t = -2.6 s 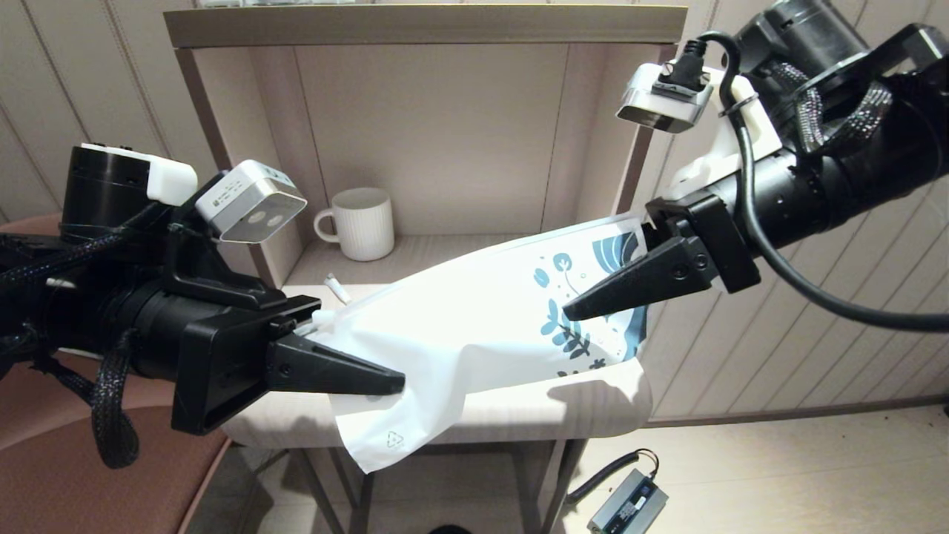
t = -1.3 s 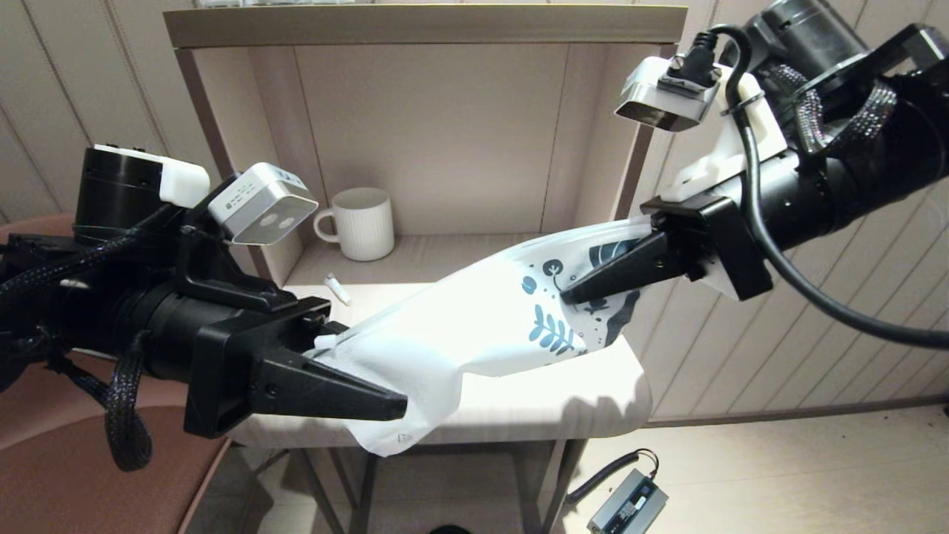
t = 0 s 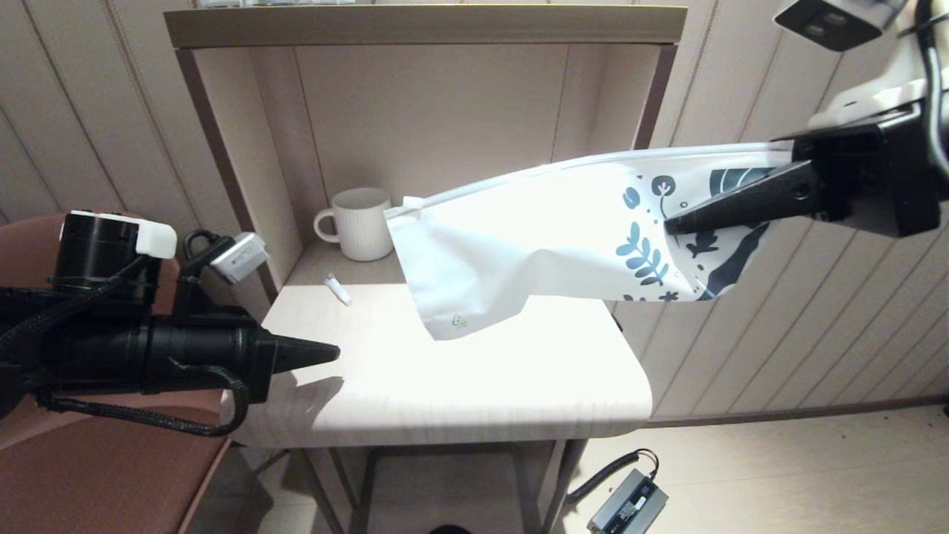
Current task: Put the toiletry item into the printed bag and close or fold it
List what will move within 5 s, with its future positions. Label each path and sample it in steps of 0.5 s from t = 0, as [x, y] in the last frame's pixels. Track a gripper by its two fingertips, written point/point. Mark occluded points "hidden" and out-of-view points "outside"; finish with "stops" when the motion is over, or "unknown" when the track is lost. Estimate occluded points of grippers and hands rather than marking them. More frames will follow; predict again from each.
white zip bag with blue leaf print: [575, 237] [584, 238] [575, 245] [573, 255] [571, 263] [571, 266] [575, 267] [581, 271] [569, 268] [525, 296] [513, 345]
small white toiletry tube: [337, 289] [337, 289] [337, 289] hidden hidden hidden hidden [361, 270] [365, 205] [415, 177] [449, 191]
robot's left gripper: [334, 348]/[335, 349] [313, 298]/[348, 302] [298, 298]/[355, 297] [317, 297]/[377, 296] [318, 294]/[380, 293] [333, 293]/[375, 291] [349, 295]/[356, 295] [357, 281]/[363, 281] [361, 220]/[367, 220] [408, 180]/[413, 179] [435, 198]/[440, 197]
robot's right gripper: [671, 224]/[669, 223] [682, 225]/[681, 224] [676, 233]/[674, 232] [670, 243]/[669, 242] [668, 247]/[667, 246] [666, 250]/[665, 250] [670, 252]/[669, 252] [672, 258]/[671, 257] [615, 266]/[617, 264] [574, 296]/[575, 294] [573, 357]/[574, 354]

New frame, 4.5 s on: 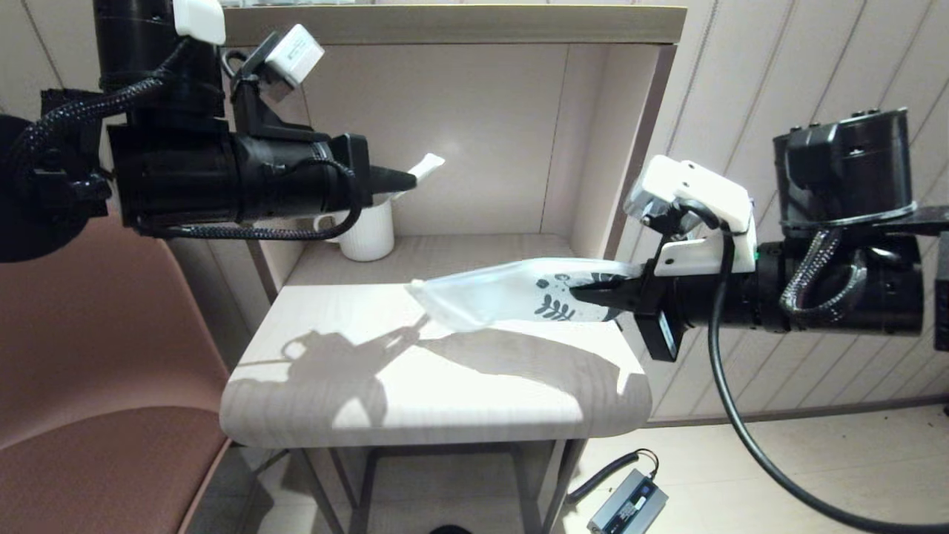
white zip bag with blue leaf print: [526, 292] [512, 348] [522, 310] [518, 287] [514, 292] [509, 298] [505, 304] [500, 309] stops
small white toiletry tube: [412, 177] [449, 190] [448, 206] [458, 173] [484, 242] [489, 241] [494, 241] [499, 240] [521, 262] stops
robot's left gripper: [404, 180]/[409, 179] [435, 196]/[439, 195] [434, 212]/[438, 212] [440, 174]/[443, 174] [458, 259]/[460, 263] [484, 251]/[485, 255] [482, 261]/[483, 264] [476, 239]/[478, 243] [498, 263]/[501, 269] [500, 271]/[502, 276] [494, 261]/[496, 266]
robot's right gripper: [575, 292]/[576, 289] [573, 356]/[573, 353] [570, 314]/[570, 311] [576, 286]/[576, 283] [569, 291]/[570, 288] [561, 300]/[562, 297] [559, 300]/[559, 297] [558, 304]/[558, 301] stops

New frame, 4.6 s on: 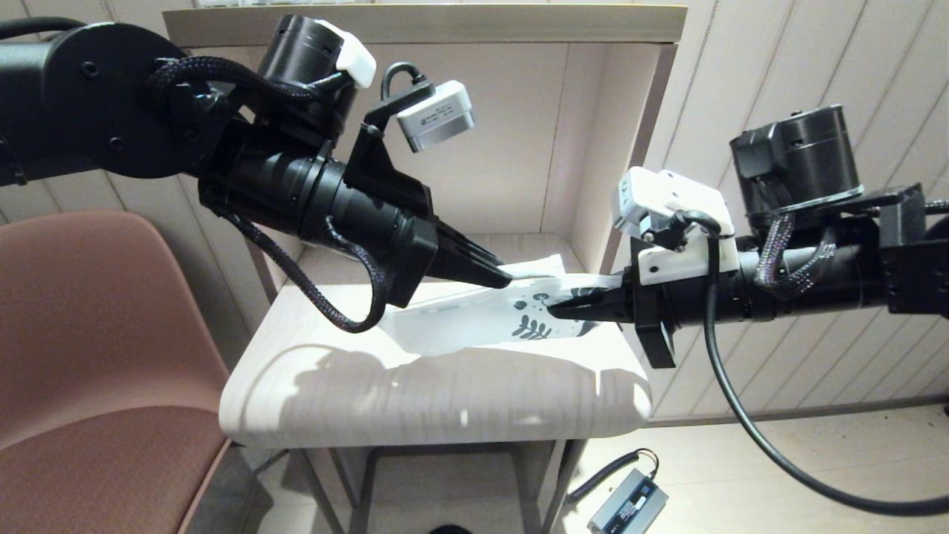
small white toiletry tube: [523, 270] [520, 267] [516, 264] [510, 262] [501, 262] [497, 265] [498, 268] [488, 250] [448, 236] [448, 251] [458, 279]
robot's left gripper: [500, 269]/[502, 274] [493, 263]/[496, 268] [489, 268]/[491, 274] [488, 249]/[491, 254] [469, 242]/[472, 248] [478, 259]/[480, 266] [481, 274]/[483, 281] [451, 212]/[454, 219] [384, 215]/[385, 225] [433, 241]/[434, 250] [437, 267]/[437, 277]
robot's right gripper: [554, 309]/[554, 306] [553, 309]/[554, 306] [554, 310]/[554, 307] [552, 312]/[553, 309] [551, 312]/[551, 309] [549, 316]/[549, 313] [547, 316]/[547, 313] [549, 320]/[549, 317] [550, 323]/[550, 320] stops

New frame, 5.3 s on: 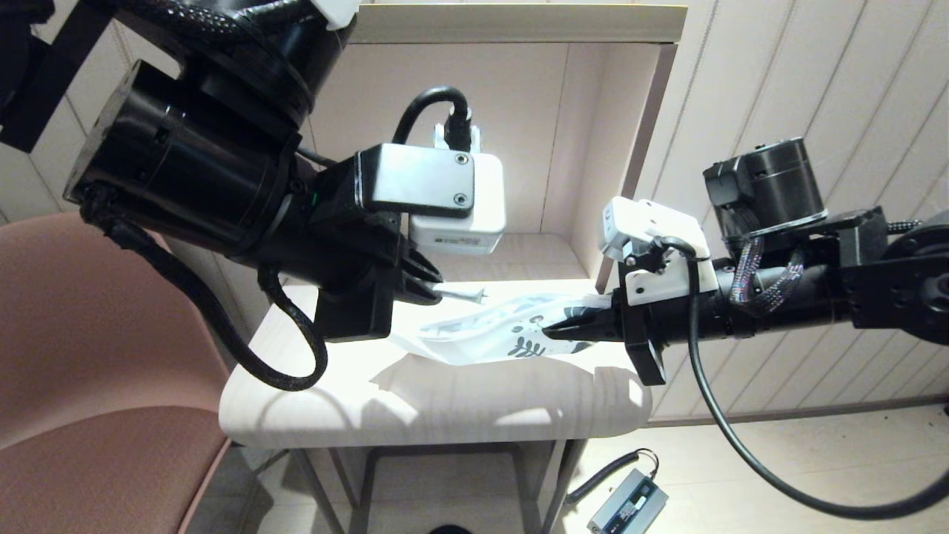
white zip bag with blue leaf print: [494, 329] [494, 329] [494, 329] [495, 327] [497, 327] [499, 329] [503, 325] [505, 317] [506, 307] [505, 293] [499, 270]
small white toiletry tube: [454, 292] [455, 302] [461, 312] [472, 320] hidden hidden hidden hidden hidden hidden hidden
robot's left gripper: [435, 279]/[435, 289] [435, 289]/[434, 299] [445, 296]/[444, 305] [462, 313]/[461, 322] [475, 313]/[475, 321] [480, 305]/[481, 334] [481, 275]/[484, 346] [490, 285]/[490, 289] [454, 222]/[455, 224] [324, 243]/[325, 244] [312, 225]/[312, 226]
robot's right gripper: [548, 330]/[548, 327] [547, 329]/[547, 326] [547, 331]/[548, 328] [549, 332]/[549, 329] [551, 333]/[551, 331] [552, 333]/[553, 329] [555, 333]/[556, 330] [558, 334]/[558, 331] [567, 328]/[567, 325] [573, 281]/[573, 279] [572, 240]/[573, 239]

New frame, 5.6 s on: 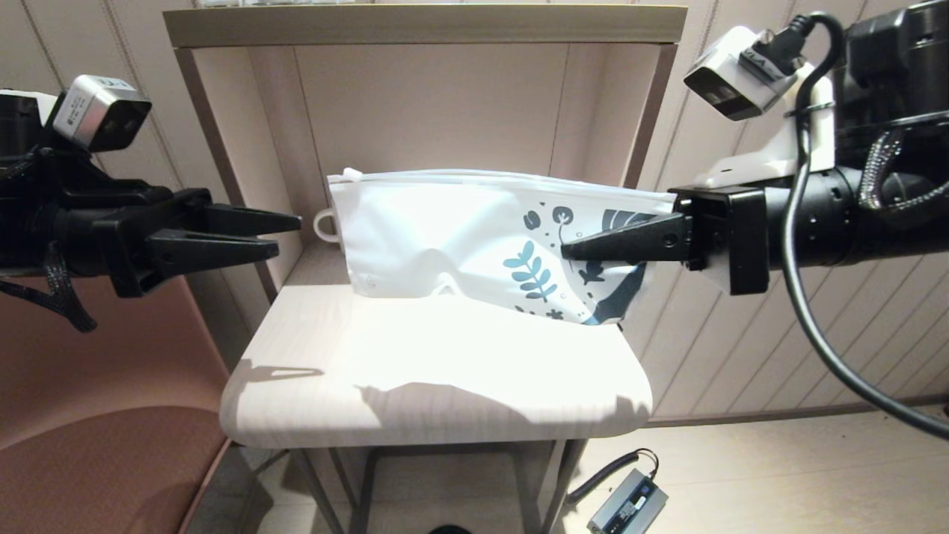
white zip bag with blue leaf print: [492, 242] [481, 262] [448, 282] [426, 292] [421, 292] [433, 277] [459, 258] [470, 257] [455, 262] [448, 264] [443, 268]
robot's left gripper: [296, 220]/[273, 242] [335, 239]/[306, 269] [348, 245]/[315, 289] [370, 247]/[332, 311] [365, 235]/[335, 289] [327, 214]/[311, 260] [41, 184]/[112, 214] outside [205, 216]/[178, 295] [266, 230]/[253, 300] [308, 239]/[297, 307]
robot's right gripper: [568, 247]/[568, 246] [552, 268]/[552, 267] [516, 288]/[516, 287] [499, 293]/[500, 292] [496, 296]/[496, 294] [503, 282]/[503, 281] [546, 259]/[546, 258] [559, 267]/[558, 265] [540, 266]/[540, 264] [529, 269]/[529, 267] [525, 277]/[525, 275]

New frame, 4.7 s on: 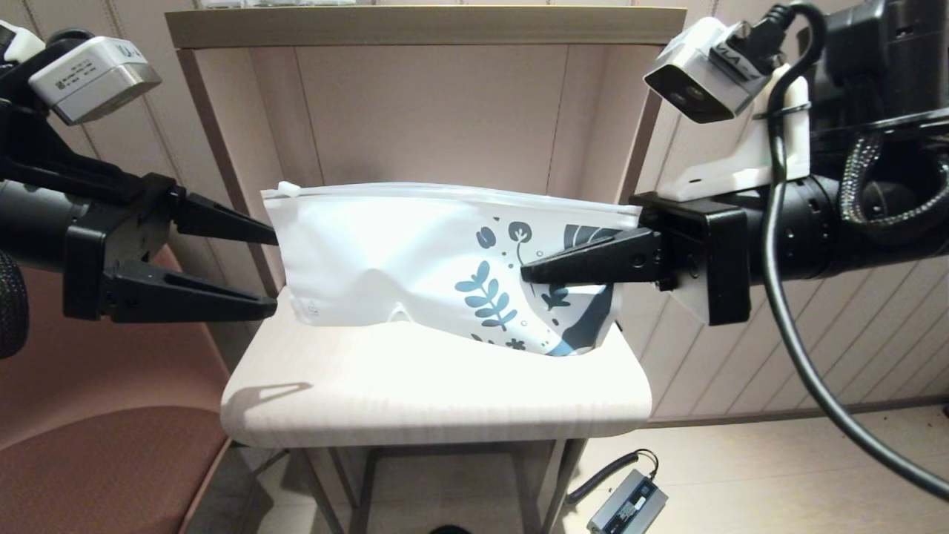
white zip bag with blue leaf print: [446, 264] [442, 269] [440, 273] [441, 277] [443, 274] [442, 272] [440, 288] [443, 319] [454, 331] [459, 341] [453, 350]
robot's left gripper: [281, 238]/[269, 304] [318, 238]/[307, 308] [330, 244]/[319, 312] [334, 268]/[331, 283] [341, 280]/[341, 282] [341, 282]/[341, 284] [342, 291]/[342, 293] [355, 335]/[355, 337] [365, 336]/[365, 338] [366, 355]/[366, 357] [360, 363]/[360, 365]
robot's right gripper: [528, 269]/[528, 268] [522, 283]/[522, 281] [521, 280]/[521, 278] [521, 282]/[521, 280] [523, 280]/[523, 278] [523, 278]/[524, 276] [518, 287]/[524, 263] [556, 214]/[557, 185] [521, 188]/[522, 187] [395, 265]/[425, 233] [300, 369]/[366, 284]

